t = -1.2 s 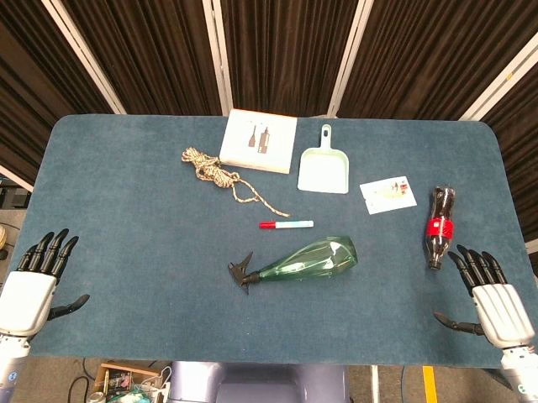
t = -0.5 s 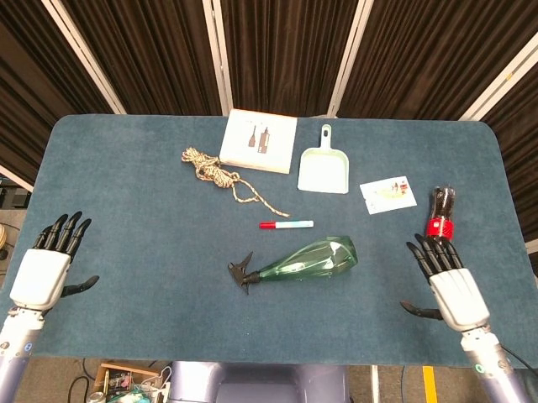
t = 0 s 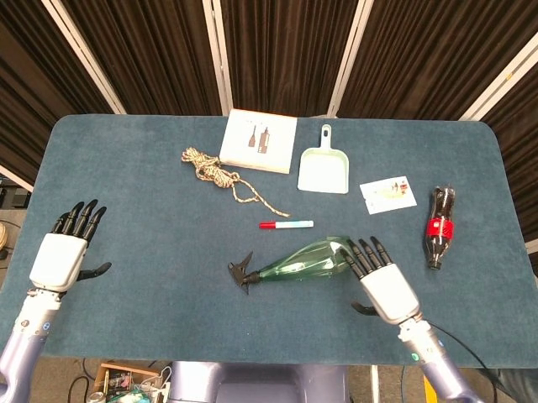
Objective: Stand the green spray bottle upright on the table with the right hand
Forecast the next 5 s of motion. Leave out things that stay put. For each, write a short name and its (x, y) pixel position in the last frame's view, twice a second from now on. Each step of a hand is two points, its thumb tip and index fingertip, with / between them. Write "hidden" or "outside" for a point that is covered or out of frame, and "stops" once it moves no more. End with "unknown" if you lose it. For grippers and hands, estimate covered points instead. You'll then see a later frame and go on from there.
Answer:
green spray bottle: (303, 262) (303, 262) (303, 262) (303, 262) (303, 262) (300, 259) (294, 249) (301, 230) (324, 216) (334, 224) (336, 234)
left robot hand: (111, 264)/(106, 207) (108, 258)/(102, 201) (105, 254)/(97, 197) (93, 247)/(80, 191) (86, 243)/(70, 187) (84, 241)/(68, 186) (84, 240)/(68, 186) (87, 242)/(71, 187) stops
right robot hand: (351, 303)/(340, 250) (323, 304)/(305, 261) (296, 301)/(272, 270) (289, 289)/(264, 263) (287, 280)/(265, 249) (287, 275)/(266, 236) (284, 268)/(266, 223) (293, 249)/(285, 204) (318, 233)/(321, 193) (330, 238)/(337, 200) (331, 246)/(336, 213)

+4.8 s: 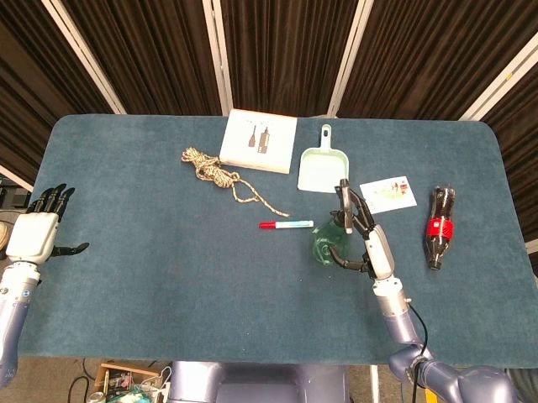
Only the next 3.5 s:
green spray bottle: (334, 232) (339, 237) (346, 240) (348, 243) (345, 246) stops
right robot hand: (329, 245)/(334, 212) (335, 249)/(340, 216) (343, 250)/(346, 219) (344, 253)/(348, 223) (339, 265)/(352, 210) (336, 276)/(354, 207) (346, 280)/(358, 216) (395, 261)/(409, 207)

